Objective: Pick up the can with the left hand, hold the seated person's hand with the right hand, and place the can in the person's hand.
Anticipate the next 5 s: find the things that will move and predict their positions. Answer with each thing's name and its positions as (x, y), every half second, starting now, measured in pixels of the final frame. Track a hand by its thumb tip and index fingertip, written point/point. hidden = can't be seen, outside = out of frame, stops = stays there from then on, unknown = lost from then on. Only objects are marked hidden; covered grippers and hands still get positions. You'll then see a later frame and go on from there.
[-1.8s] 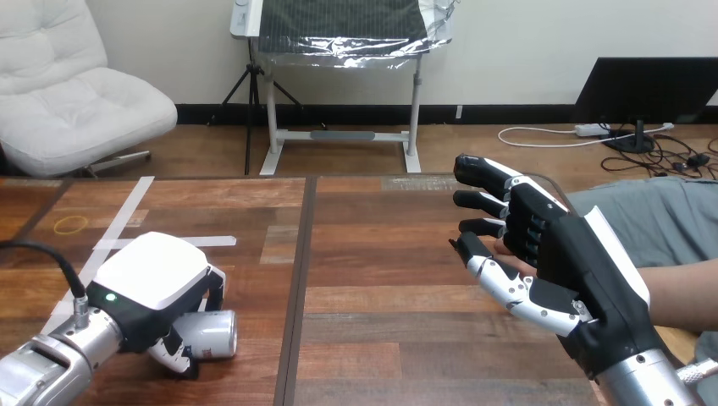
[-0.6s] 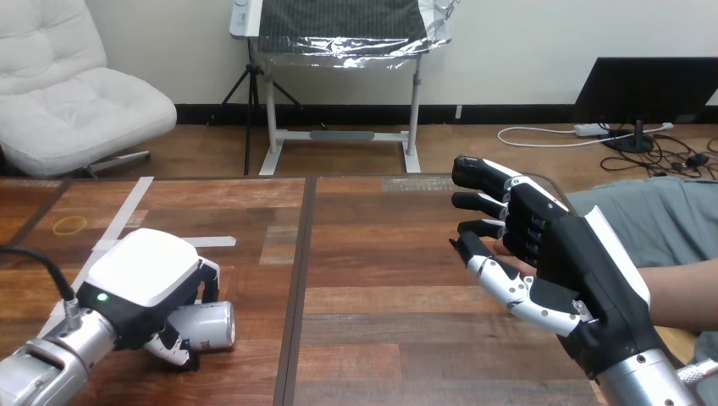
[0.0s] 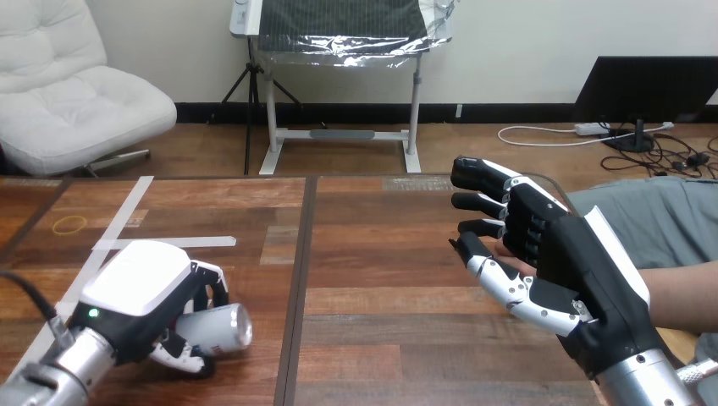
silver drink can: (211, 330) (241, 322) (261, 303) (265, 281) (277, 267) (286, 258) (289, 257) (297, 253) (302, 251) (307, 248) (311, 245)
left robot hand: (209, 370)/(223, 304) (241, 363)/(255, 295) (266, 342)/(278, 276) (271, 320)/(281, 253) (284, 307)/(292, 240) (294, 298)/(302, 231) (297, 297)/(304, 230) (306, 292)/(312, 225) (311, 290)/(317, 223) (316, 288)/(322, 220) (321, 286)/(327, 217)
right robot hand: (452, 240)/(453, 165) (452, 240)/(455, 164) (453, 239)/(458, 162) (454, 238)/(462, 159) (470, 239)/(486, 154) (500, 252)/(516, 163) (531, 278)/(537, 179) (567, 291)/(567, 185) (589, 307)/(579, 207) (623, 319)/(605, 224) (652, 332)/(626, 242)

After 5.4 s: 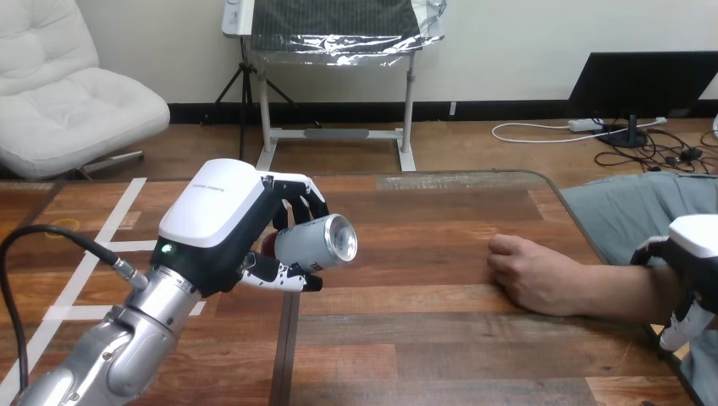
right robot hand: (662, 347)/(633, 261) (660, 344)/(634, 260) (658, 343)/(639, 260) (659, 345)/(639, 263) (657, 343)/(634, 263) (652, 341)/(628, 265) (634, 334)/(620, 262) (629, 331)/(622, 262) (630, 331)/(623, 262) stops

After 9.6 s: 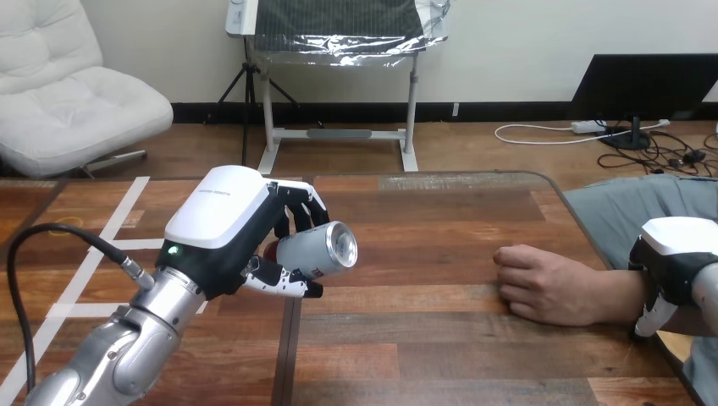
silver drink can: (313, 250) (315, 248) (316, 245) (332, 232) (365, 226) (406, 219) (449, 213) (501, 209) (528, 202) (534, 203) (528, 202)
left robot hand: (322, 290)/(328, 222) (323, 287)/(330, 220) (325, 284)/(332, 217) (339, 274)/(345, 205) (371, 268)/(376, 198) (410, 263)/(417, 191) (451, 259)/(461, 185) (490, 250)/(515, 180) (515, 250)/(544, 172) (529, 254)/(552, 173) (523, 253)/(546, 172)
right robot hand: (635, 336)/(629, 267) (632, 335)/(627, 264) (630, 333)/(625, 262) (625, 328)/(622, 257) (621, 320)/(620, 246) (609, 307)/(608, 230) (596, 293)/(593, 214) (588, 283)/(583, 203) (591, 283)/(584, 202) stops
human hand: (500, 249)/(494, 261) (497, 247)/(489, 259) (494, 246)/(483, 257) (488, 242)/(469, 255) (483, 231)/(462, 249) (479, 214)/(462, 261) (475, 196)/(463, 278) (501, 190)/(467, 251) (521, 185)/(498, 235) (527, 185)/(506, 226) (523, 185)/(502, 223)

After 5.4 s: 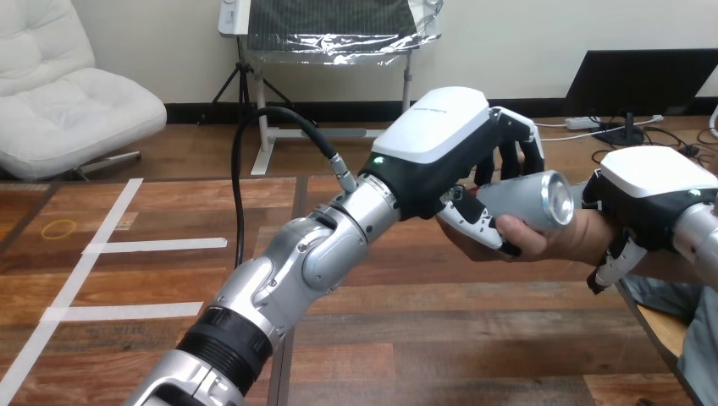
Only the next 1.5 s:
silver drink can: (523, 202) (510, 208) (496, 215) (486, 220)
left robot hand: (519, 252)/(541, 172) (500, 260)/(528, 178) (481, 268)/(515, 185) (466, 274)/(505, 191)
right robot hand: (592, 288)/(583, 205) (595, 292)/(579, 209) (598, 296)/(574, 212) (600, 299)/(570, 215)
human hand: (519, 185)/(498, 221) (510, 189)/(486, 223) (501, 193)/(473, 224) (494, 196)/(463, 225)

